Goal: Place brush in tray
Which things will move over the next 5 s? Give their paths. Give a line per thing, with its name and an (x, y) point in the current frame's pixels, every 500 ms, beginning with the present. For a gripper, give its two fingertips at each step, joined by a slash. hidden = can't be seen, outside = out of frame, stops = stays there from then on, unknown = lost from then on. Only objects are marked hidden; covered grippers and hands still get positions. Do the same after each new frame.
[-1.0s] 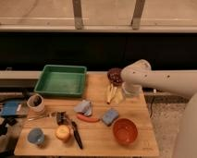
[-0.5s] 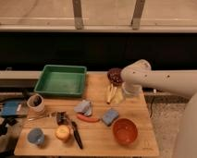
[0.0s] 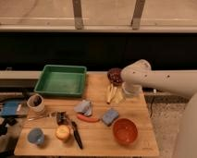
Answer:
robot's right gripper: (119, 102)/(138, 97) (119, 102)/(138, 97) (119, 102)/(138, 97) (118, 103)/(137, 96) (100, 104)/(117, 93) (77, 113)/(92, 98) (71, 117)/(86, 99) (67, 118)/(81, 101) (57, 123)/(70, 104) (56, 127)/(68, 108) (60, 127)/(70, 112)

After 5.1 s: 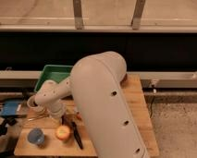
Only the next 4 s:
black-handled brush: (70, 128) (73, 128) (71, 126) (69, 116) (71, 100) (72, 88) (73, 77) (70, 74) (70, 73)
robot's right gripper: (61, 126)/(70, 113) (66, 120)/(67, 118) (64, 118)/(65, 117) (62, 108)/(63, 107) (69, 90)/(70, 89) (72, 77)/(73, 76) (74, 66)/(75, 65) (71, 62)/(72, 62) (69, 65)/(75, 60)

